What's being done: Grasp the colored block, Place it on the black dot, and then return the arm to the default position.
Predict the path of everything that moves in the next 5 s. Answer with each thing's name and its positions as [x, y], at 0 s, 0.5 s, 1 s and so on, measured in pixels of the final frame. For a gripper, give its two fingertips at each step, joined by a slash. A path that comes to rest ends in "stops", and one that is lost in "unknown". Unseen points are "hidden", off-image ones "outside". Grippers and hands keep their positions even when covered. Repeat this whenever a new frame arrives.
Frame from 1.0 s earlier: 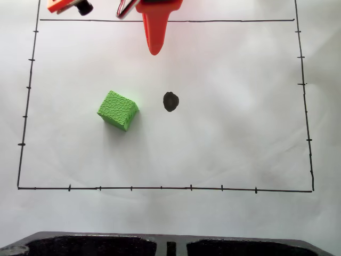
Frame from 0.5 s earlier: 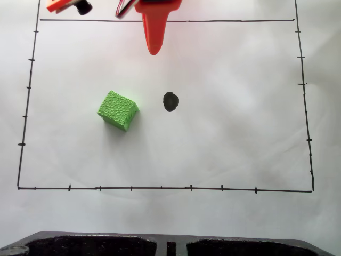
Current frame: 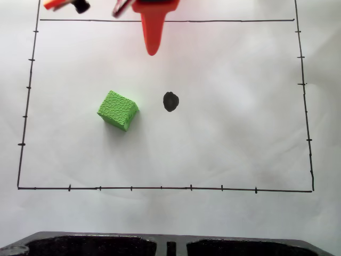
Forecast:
green textured block: [118, 110] [118, 110] [118, 110] [118, 110] [118, 110] [118, 110] [117, 111] [123, 111] [134, 109] hidden hidden
orange robot gripper: [152, 54]/[152, 51] [136, 50]/[137, 46] [119, 66]/[125, 57] [96, 106]/[120, 76] [90, 127]/[122, 85] [104, 136]/[127, 95] [106, 131]/[124, 98] [112, 127]/[125, 99] [135, 125]/[140, 96] [161, 121]/[162, 93] [176, 127]/[172, 91]

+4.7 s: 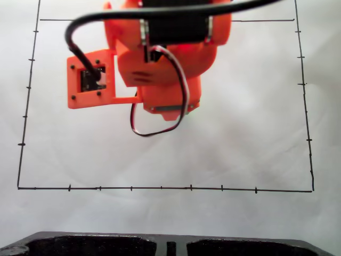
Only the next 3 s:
orange robot gripper: [171, 119]/[170, 92] [180, 131]/[174, 90] [189, 143]/[177, 89] [172, 77]/[159, 49] [164, 51]/[156, 39] [162, 51]/[162, 47] [163, 56]/[162, 52]

